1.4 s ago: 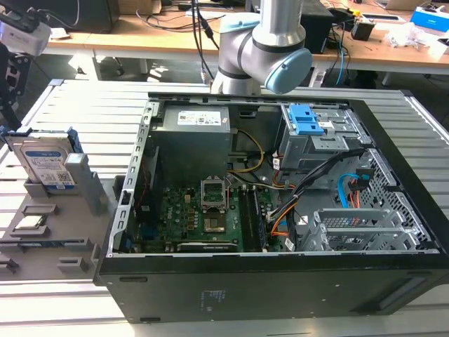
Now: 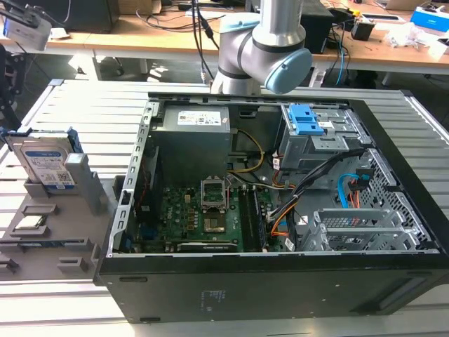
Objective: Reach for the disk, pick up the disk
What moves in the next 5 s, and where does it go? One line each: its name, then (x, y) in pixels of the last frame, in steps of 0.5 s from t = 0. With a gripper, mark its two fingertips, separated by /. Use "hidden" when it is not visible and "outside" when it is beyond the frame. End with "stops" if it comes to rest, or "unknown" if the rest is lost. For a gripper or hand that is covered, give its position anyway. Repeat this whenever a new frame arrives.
gripper: (11, 125)/(10, 125) (10, 125)/(10, 125) (10, 125)/(10, 125) (10, 125)/(10, 125) (10, 125)/(10, 125) (10, 125)/(10, 125) (10, 125)/(9, 126) (15, 118)/(3, 132) (17, 115)/(1, 133) (20, 111)/(5, 128) (23, 107)/(8, 124)

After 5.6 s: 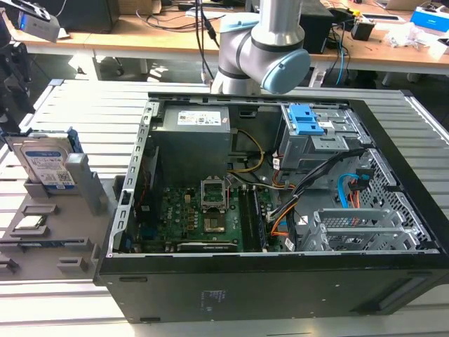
gripper: (26, 112)/(12, 129) (29, 118)/(15, 135) (30, 122)/(17, 140) (32, 127)/(20, 145) (35, 133)/(23, 150) (34, 136)/(23, 153) (34, 138)/(24, 156) (35, 139)/(24, 156) (33, 142)/(26, 154) stops

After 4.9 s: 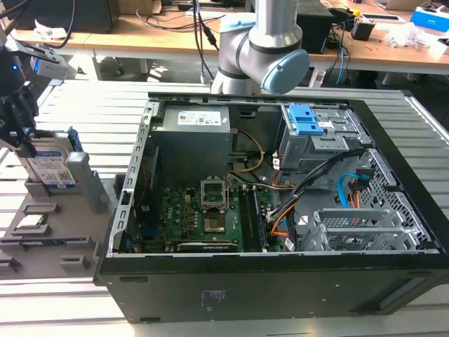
hard disk in blue caddy: (51, 162) (51, 162) (51, 162) (50, 160) (49, 157) (48, 154) (46, 151) (45, 148) (44, 145) (42, 142) (41, 138)
gripper: (33, 143)/(27, 154) (33, 143)/(27, 154) (33, 143)/(27, 154) (32, 141)/(25, 151) (31, 138)/(24, 149) (28, 134)/(21, 145) (26, 130)/(19, 141) (24, 127)/(17, 137) (22, 123)/(15, 134) (20, 120)/(12, 130) (17, 115)/(9, 125)

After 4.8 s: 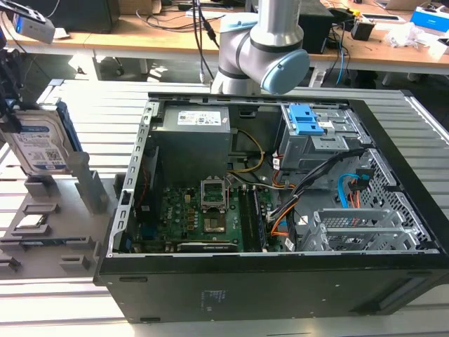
hard disk in blue caddy: (41, 140) (39, 135) (38, 130) (36, 125) (34, 120) (32, 115) (30, 109) (28, 102) (26, 96) (25, 91) (24, 85)
gripper: (19, 117)/(11, 128) (14, 109)/(6, 119) (10, 103)/(2, 114) (8, 98)/outside (5, 94)/outside (2, 89)/outside outside outside outside outside outside

